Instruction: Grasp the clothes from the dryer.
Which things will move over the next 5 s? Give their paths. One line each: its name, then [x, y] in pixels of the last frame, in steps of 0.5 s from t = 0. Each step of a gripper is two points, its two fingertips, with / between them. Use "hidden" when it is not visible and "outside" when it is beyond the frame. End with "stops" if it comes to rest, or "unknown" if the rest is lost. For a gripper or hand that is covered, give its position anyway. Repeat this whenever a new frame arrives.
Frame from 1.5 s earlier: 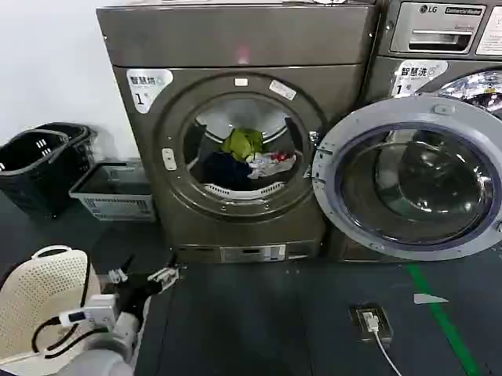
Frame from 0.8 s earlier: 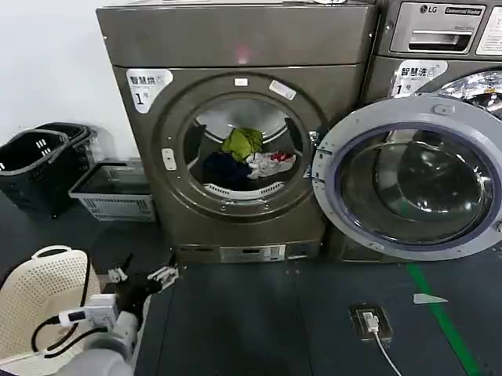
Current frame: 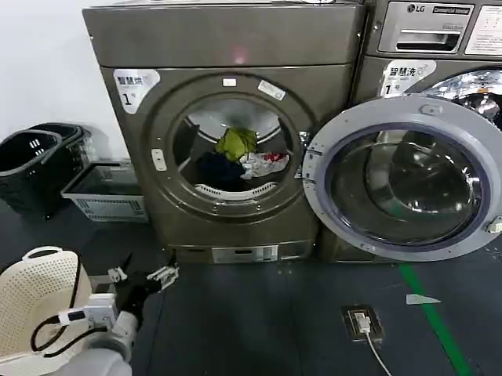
dark navy garment: [220, 169] [215, 170] [211, 170] [207, 170] [201, 170] [195, 170] [195, 171] [192, 175] [190, 182] [188, 189] [188, 195]
black two-finger gripper: [131, 252]/[174, 251] [132, 252]/[175, 251] [133, 251]/[175, 250] [134, 251]/[176, 250] [135, 251]/[176, 250] [135, 251]/[177, 250] [137, 251]/[179, 250] [139, 251]/[181, 251] [141, 252]/[183, 252] stops

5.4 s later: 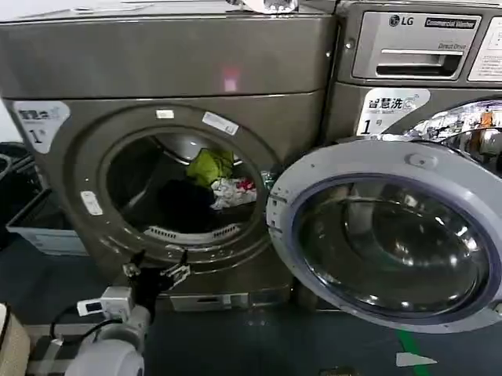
dark navy garment: [185, 202] [184, 209] [181, 216] [176, 227] [172, 236] [169, 244] [168, 252] stops
black two-finger gripper: [145, 249]/[187, 249] [144, 249]/[186, 249] [143, 251]/[184, 251] [142, 251]/[184, 251] [142, 251]/[184, 251] [141, 251]/[183, 251] [140, 251]/[182, 251] [140, 239]/[179, 239] [142, 227]/[178, 226] [151, 218]/[183, 220] [160, 222]/[189, 226]

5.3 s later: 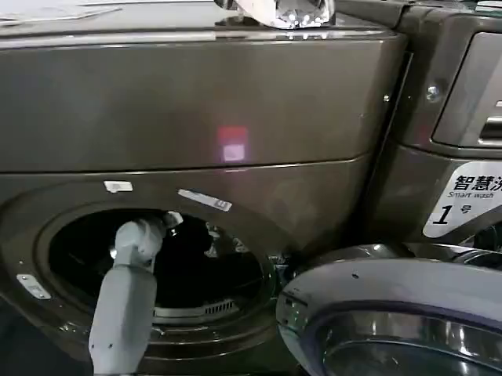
dark navy garment: [168, 250] [168, 250] [168, 250] [168, 250] [168, 250] [170, 250] [174, 250] [177, 249] [179, 250] [181, 252] [182, 254]
black two-finger gripper: [163, 227]/[191, 232] [170, 243]/[197, 233] [170, 252]/[198, 238] [172, 256]/[199, 242] [175, 258]/[199, 245] [180, 256]/[195, 248] [184, 252]/[189, 249] [185, 248]/[189, 245] [184, 239]/[188, 237] [183, 232]/[187, 231] [182, 227]/[186, 227]

